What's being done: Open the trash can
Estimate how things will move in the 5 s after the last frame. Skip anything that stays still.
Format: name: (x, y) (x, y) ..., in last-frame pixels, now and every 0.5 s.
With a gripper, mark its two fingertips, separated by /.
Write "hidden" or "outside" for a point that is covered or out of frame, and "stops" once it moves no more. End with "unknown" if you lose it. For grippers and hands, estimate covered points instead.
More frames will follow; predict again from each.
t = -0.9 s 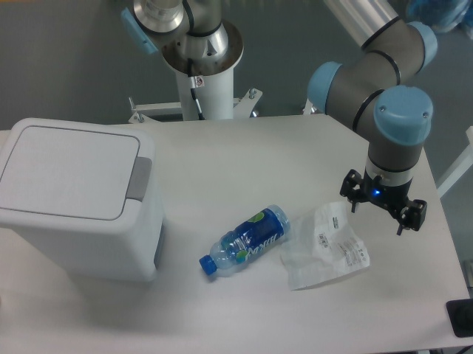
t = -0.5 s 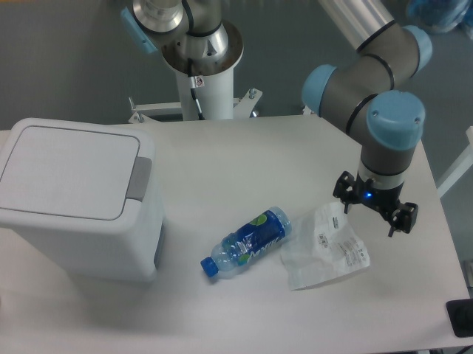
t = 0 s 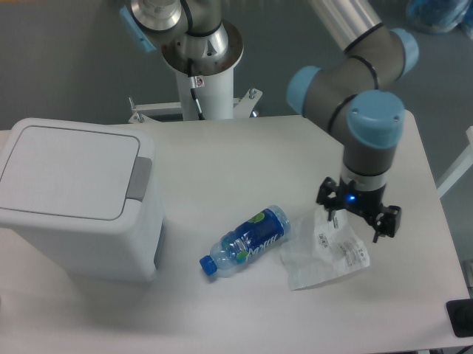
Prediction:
white trash can lid: (69, 173) (69, 173) (69, 173) (69, 173) (69, 173) (69, 173) (67, 172) (54, 166) (30, 154) (9, 144) (9, 144)
gripper: (378, 237)/(337, 216) (329, 245)/(282, 230) (290, 227)/(243, 216) (262, 213)/(211, 204) (225, 199)/(172, 184) (210, 200)/(157, 186) (196, 200)/(145, 185) (196, 200)/(145, 186) (195, 201)/(145, 187) (221, 205)/(167, 190) (293, 210)/(243, 195)

